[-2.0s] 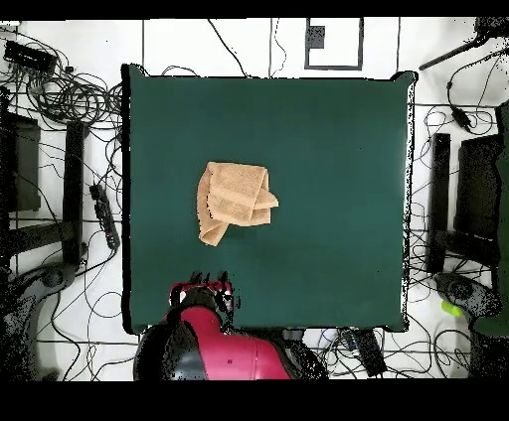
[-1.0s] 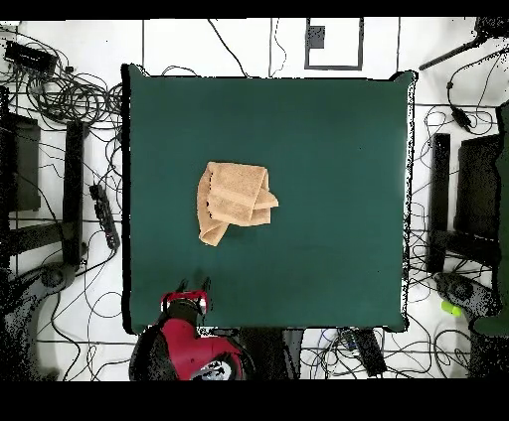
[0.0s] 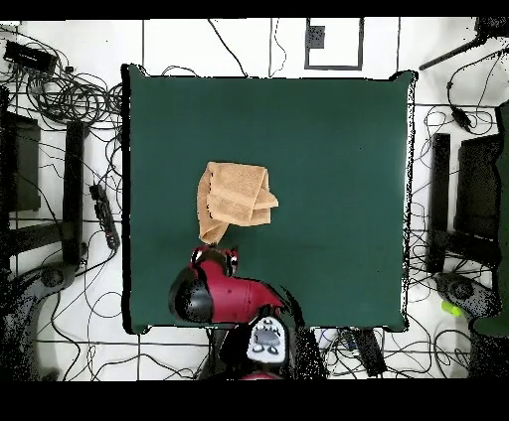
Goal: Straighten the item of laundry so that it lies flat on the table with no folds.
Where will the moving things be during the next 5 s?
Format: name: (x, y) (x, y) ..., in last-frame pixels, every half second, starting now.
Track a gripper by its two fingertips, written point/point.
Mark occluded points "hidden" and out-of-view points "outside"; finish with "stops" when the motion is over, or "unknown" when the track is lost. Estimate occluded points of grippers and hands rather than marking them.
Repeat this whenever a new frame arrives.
tan towel: (235, 199) (235, 195) (235, 191) (236, 189) (238, 182) (239, 178) stops
gripper: (217, 244)/(232, 246) (210, 196)/(225, 199) (213, 180)/(228, 183) (215, 174)/(230, 176) (232, 142)/(248, 145) (236, 97)/(253, 103) (228, 69)/(245, 75) (224, 88)/(240, 93) (235, 72)/(253, 79) (231, 54)/(249, 62) (219, 63)/(239, 68)

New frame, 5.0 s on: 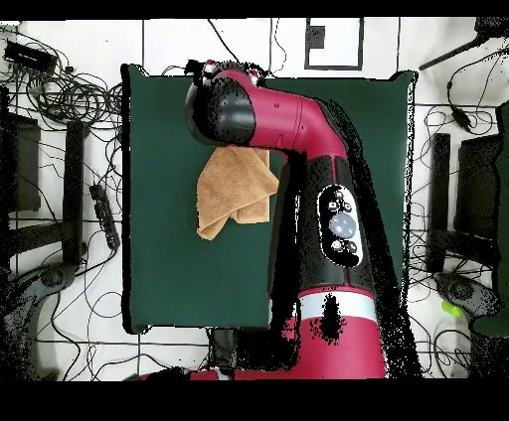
gripper: (219, 63)/(239, 68) (228, 80)/(247, 83) (248, 90)/(266, 92) (248, 93)/(266, 94) (244, 100)/(261, 101) (243, 101)/(261, 102) (222, 98)/(240, 98) (214, 105)/(231, 105) (241, 107)/(258, 109) (242, 107)/(258, 108) (222, 110)/(239, 111)

